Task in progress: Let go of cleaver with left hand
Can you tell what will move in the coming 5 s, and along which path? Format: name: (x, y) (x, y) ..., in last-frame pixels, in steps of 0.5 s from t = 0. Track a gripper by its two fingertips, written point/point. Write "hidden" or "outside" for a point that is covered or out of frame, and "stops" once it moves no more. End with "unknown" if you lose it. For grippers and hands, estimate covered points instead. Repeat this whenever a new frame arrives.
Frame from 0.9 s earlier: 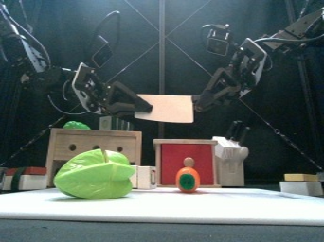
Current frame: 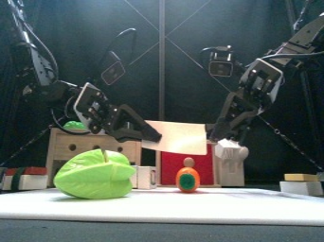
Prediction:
toy cleaver with black handle: (181, 137) (183, 145) (184, 149) (183, 152) (183, 159) (182, 164) (180, 171) (179, 161) (178, 151) stops
toy carrot top with green stem: (188, 180) (188, 180) (188, 180) (187, 180) (185, 180) (185, 180) (187, 181) (179, 181) (171, 181) (222, 192) hidden
left gripper: (160, 138)/(158, 136) (163, 147)/(161, 145) (164, 152)/(161, 150) (163, 154)/(161, 152) (163, 161)/(161, 159) (162, 167)/(160, 165) (161, 175)/(159, 173) (160, 164)/(158, 162) (158, 153)/(156, 151) stops
right gripper: (213, 139)/(210, 136) (216, 145)/(213, 141) (217, 149)/(214, 146) (218, 152)/(215, 149) (217, 159)/(214, 155) (218, 164)/(215, 160) (217, 170)/(215, 166) (215, 160)/(213, 156) (213, 150)/(211, 147) stops

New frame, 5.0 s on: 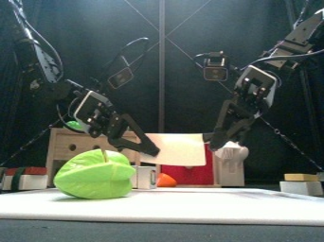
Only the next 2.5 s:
toy cleaver with black handle: (178, 149) (178, 149) (178, 149) (177, 149) (186, 143) (196, 136)
left gripper: (158, 152)/(156, 150) (158, 152)/(156, 150) (157, 152)/(155, 150) (156, 152)/(155, 149) (147, 133)/(145, 128) (135, 110)/(133, 102)
right gripper: (213, 149)/(211, 146) (213, 149)/(211, 146) (213, 148)/(210, 145) (212, 148)/(210, 145) (220, 144)/(217, 141) (229, 140)/(226, 137)

